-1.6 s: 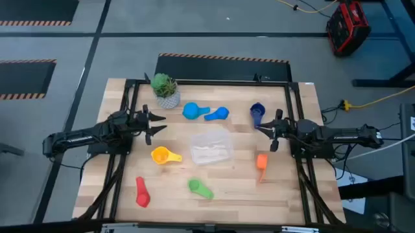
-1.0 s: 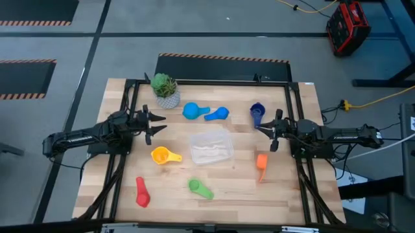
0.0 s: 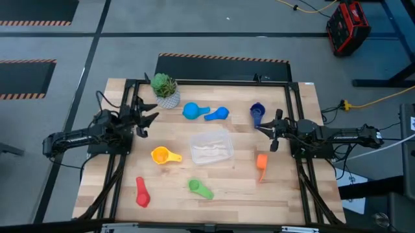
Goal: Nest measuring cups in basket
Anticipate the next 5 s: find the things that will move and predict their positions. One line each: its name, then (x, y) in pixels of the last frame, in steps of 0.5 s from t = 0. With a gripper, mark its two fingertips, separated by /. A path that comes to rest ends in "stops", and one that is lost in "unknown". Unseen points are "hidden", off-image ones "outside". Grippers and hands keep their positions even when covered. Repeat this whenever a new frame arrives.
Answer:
robot's left gripper: (157, 104)/(158, 112) (161, 86)/(164, 93) (182, 78)/(186, 86) (200, 65)/(206, 75) (214, 71)/(219, 82) (212, 88)/(216, 98) (211, 98)/(214, 107) (210, 101)/(213, 110) (208, 104)/(210, 113) stops

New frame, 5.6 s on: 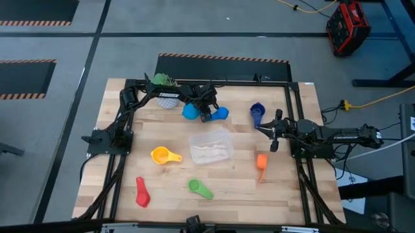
teal measuring cup: (193, 111) (194, 111) (202, 106) (214, 99) (224, 93) (226, 94) (228, 95) (228, 95) (228, 96) (230, 99) (231, 102)
robot's left gripper: (207, 107)/(208, 112) (207, 107)/(209, 112) (214, 102)/(215, 106) (230, 90)/(231, 95) (241, 85)/(243, 90) (246, 87)/(247, 93) (246, 87)/(247, 93) (246, 87)/(247, 93) (246, 88)/(247, 94) (250, 93)/(250, 99) (251, 98)/(251, 105)
robot's right gripper: (256, 128)/(257, 126) (256, 128)/(257, 126) (256, 128)/(257, 125) (257, 126)/(257, 124) (259, 119)/(260, 117) (260, 116)/(260, 114) (260, 115)/(261, 112) (260, 114)/(261, 112) (263, 108)/(269, 100) (261, 107)/(265, 98) (250, 104)/(253, 92)

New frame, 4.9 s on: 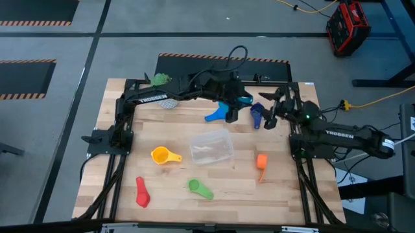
teal measuring cup: (231, 102) (230, 103) (230, 104) (229, 105) (227, 103) (225, 100) (219, 96) (212, 98) (205, 107) (198, 116) (195, 119)
robot's left gripper: (252, 97)/(252, 104) (251, 100)/(250, 107) (249, 99)/(248, 107) (247, 99)/(247, 107) (245, 96)/(245, 104) (220, 89)/(220, 97) (185, 94)/(185, 102) (172, 108)/(174, 114) (170, 114)/(171, 120) stops
robot's right gripper: (254, 104)/(258, 93) (235, 103)/(236, 90) (226, 100)/(225, 88) (224, 95)/(223, 92) (223, 93)/(223, 92) (222, 91)/(222, 91) (221, 90)/(221, 90) (205, 91)/(205, 91) (198, 104)/(198, 104) (199, 115)/(199, 115) (200, 117)/(200, 116)

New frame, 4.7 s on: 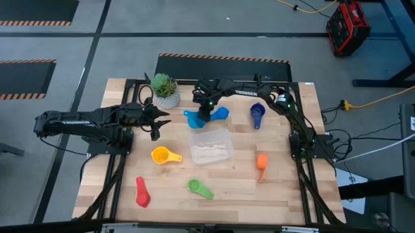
teal measuring cup: (195, 119) (196, 119) (196, 119) (196, 119) (194, 119) (191, 119) (189, 118) (188, 118) (187, 117) (186, 116) (191, 111)
robot's left gripper: (170, 114)/(171, 120) (171, 115)/(172, 120) (173, 111)/(176, 115) (177, 111)/(180, 113) (180, 110)/(183, 111) (180, 112)/(183, 113) (180, 114)/(183, 114) (181, 113)/(181, 113) (181, 113)/(181, 113) (181, 114)/(181, 114) (184, 109)/(184, 109)
robot's right gripper: (199, 116)/(199, 115) (200, 116)/(201, 116) (201, 116)/(201, 116) (201, 116)/(201, 116) (199, 116)/(199, 115) (194, 116)/(194, 116) (193, 115)/(193, 114) (193, 114)/(193, 114) (192, 115)/(193, 113) (198, 111)/(198, 108) (207, 100)/(206, 98)

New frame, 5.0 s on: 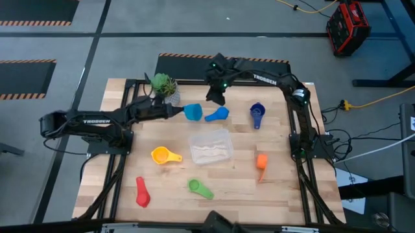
teal measuring cup: (191, 111) (190, 114) (189, 117) (191, 119) (189, 119) stops
robot's left gripper: (184, 109)/(184, 109) (178, 112)/(178, 112) (177, 117)/(177, 117) (175, 120)/(176, 120) (175, 121)/(176, 120) (172, 124)/(174, 123) (172, 122)/(174, 121) (170, 123)/(172, 122) (172, 122)/(174, 122) (158, 141)/(162, 141) (148, 157)/(153, 158)
robot's right gripper: (207, 100)/(206, 98) (202, 97)/(202, 94) (201, 97)/(201, 94) (201, 97)/(201, 94) (201, 97)/(201, 94) (201, 97)/(201, 94) (204, 95)/(204, 93) (207, 96)/(207, 93) (218, 87)/(217, 84) stops

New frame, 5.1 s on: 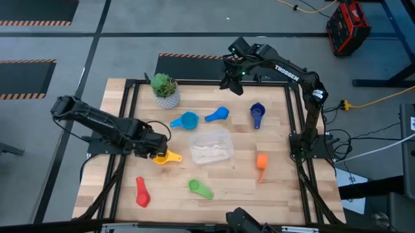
yellow measuring cup: (165, 155) (165, 155) (165, 155) (166, 156) (167, 157) (179, 141) (185, 107) (185, 110) (185, 115) stops
robot's left gripper: (148, 158)/(153, 158) (149, 156)/(154, 157) (150, 156)/(155, 157) (152, 155)/(154, 155) (156, 152)/(157, 152) (177, 127)/(177, 128) (186, 94)/(186, 96) (190, 100)/(189, 102) (190, 109)/(189, 110) stops
robot's right gripper: (220, 89)/(220, 86) (220, 90)/(219, 87) (220, 90)/(219, 87) (220, 90)/(219, 87) (222, 89)/(221, 86) (227, 82)/(226, 79) stops

